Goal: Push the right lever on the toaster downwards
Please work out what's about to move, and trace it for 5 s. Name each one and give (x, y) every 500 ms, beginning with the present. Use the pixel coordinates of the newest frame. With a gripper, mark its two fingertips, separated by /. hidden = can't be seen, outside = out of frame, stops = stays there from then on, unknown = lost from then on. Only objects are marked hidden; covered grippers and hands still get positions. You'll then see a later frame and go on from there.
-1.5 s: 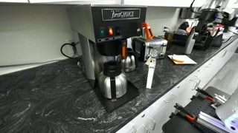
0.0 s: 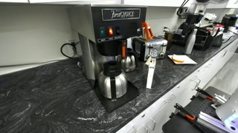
black toaster lever: (164, 45) (164, 45) (164, 45) (164, 45) (164, 45) (164, 45) (164, 45) (164, 45) (164, 45) (163, 48) (163, 50)
gripper: (186, 39)/(182, 41) (183, 37)/(179, 39) (176, 37)/(172, 40) (175, 37)/(171, 40) (175, 39)/(171, 42) (171, 42)/(168, 44) (167, 43)/(166, 43) (165, 44)/(165, 44) (165, 46)/(165, 46) (164, 49)/(164, 49) (164, 51)/(164, 51)

